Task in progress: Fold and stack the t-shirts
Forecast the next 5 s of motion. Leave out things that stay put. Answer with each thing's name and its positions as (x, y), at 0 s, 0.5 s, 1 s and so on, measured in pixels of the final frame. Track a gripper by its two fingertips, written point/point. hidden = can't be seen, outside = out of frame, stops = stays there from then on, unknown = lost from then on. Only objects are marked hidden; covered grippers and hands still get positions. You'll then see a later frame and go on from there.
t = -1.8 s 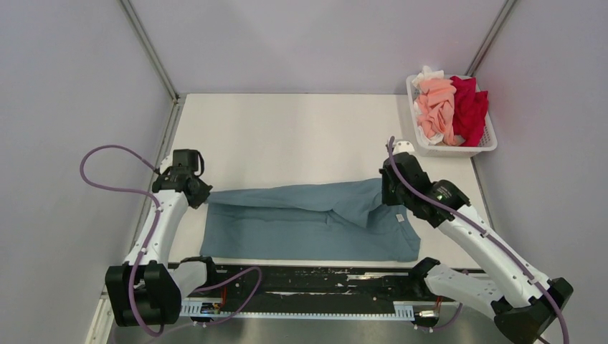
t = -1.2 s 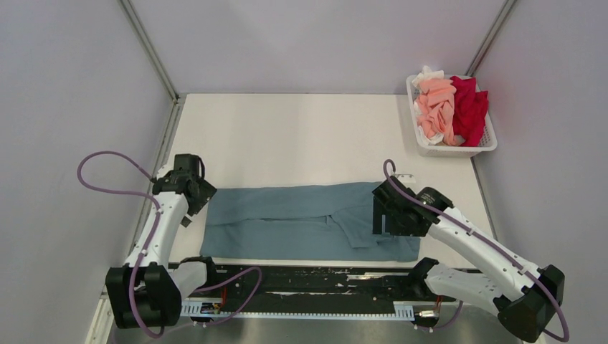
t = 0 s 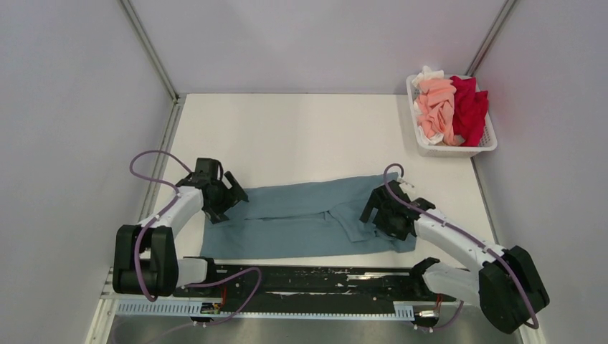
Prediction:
blue-grey t-shirt: (312, 220) (305, 195) (304, 184) (305, 185) (305, 185) (305, 185) (305, 185) (305, 185) (305, 190) (308, 172) (308, 163)
robot's left gripper: (228, 217)/(248, 201) (251, 224)/(272, 209) (280, 238)/(301, 225) (292, 244)/(317, 237) (246, 249)/(271, 239) (250, 258)/(265, 253) (262, 257)/(262, 257) (263, 257)/(263, 257) (265, 262)/(265, 262) (277, 216)/(277, 216) (281, 175)/(281, 175)
robot's right gripper: (364, 221)/(390, 233) (352, 151)/(374, 162) (318, 114)/(337, 120) (317, 107)/(338, 106) (336, 106)/(363, 103) (317, 206)/(342, 195) (318, 270)/(334, 255) (325, 269)/(329, 266) (333, 271)/(334, 270) (330, 225)/(332, 225) (335, 181)/(336, 181)

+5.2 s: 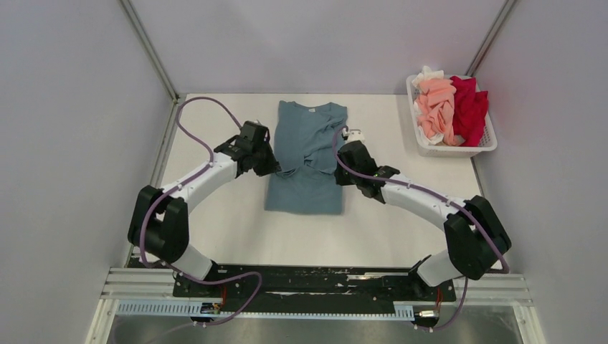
blue-grey t-shirt: (308, 160) (308, 157) (308, 156) (308, 156) (308, 156) (308, 156) (308, 156) (308, 168) (309, 195) (309, 190) (310, 187)
robot's left gripper: (279, 168)/(279, 168) (281, 159)/(281, 159) (266, 156)/(287, 147) (255, 194)/(276, 183) (264, 205)/(277, 197) (273, 201)/(273, 201) (273, 201)/(273, 201) (267, 211)/(267, 211) (257, 217)/(257, 217) (260, 195)/(260, 195) (273, 159)/(273, 159)
robot's right gripper: (337, 173)/(338, 173) (340, 164)/(341, 164) (329, 158)/(354, 158) (330, 192)/(353, 193) (330, 206)/(352, 210) (327, 208)/(346, 211) (332, 207)/(339, 208) (334, 220)/(335, 220) (331, 248)/(331, 248) (340, 222)/(340, 222) (354, 185)/(354, 185)

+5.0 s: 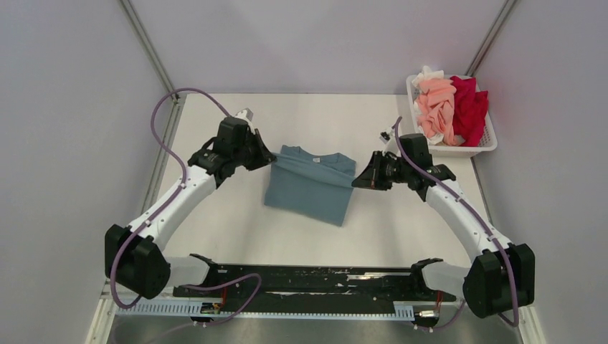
blue-grey t-shirt: (310, 186) (311, 182) (309, 178) (309, 176) (309, 175) (311, 173) (312, 172) (310, 170) (295, 157) (252, 134) (223, 121)
robot's left gripper: (274, 158)/(274, 158) (281, 146)/(281, 146) (282, 146)/(285, 145) (271, 147)/(290, 137) (286, 147)/(303, 137) (282, 150)/(300, 140) (262, 153)/(283, 144) (281, 173)/(286, 171) (270, 153)/(270, 153) (218, 123)/(218, 123) (198, 118)/(198, 118)
robot's right gripper: (354, 183)/(355, 184) (354, 171)/(355, 171) (356, 166)/(359, 167) (341, 153)/(360, 158) (320, 155)/(336, 163) (325, 147)/(340, 156) (346, 146)/(367, 153) (353, 160)/(374, 168) (362, 160)/(386, 165) (366, 165)/(391, 169) (369, 167)/(395, 172)

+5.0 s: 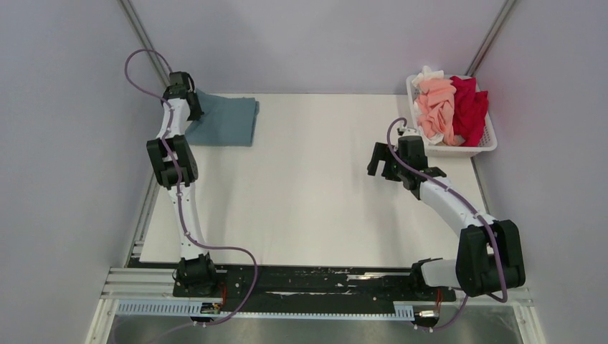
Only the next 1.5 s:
robot's left gripper: (198, 118)/(198, 118) (184, 117)/(206, 111) (236, 118)/(259, 110) (258, 180)/(282, 176)
robot's right gripper: (369, 167)/(395, 172) (372, 170)/(398, 175) (382, 173)/(409, 179) (390, 182)/(417, 191)

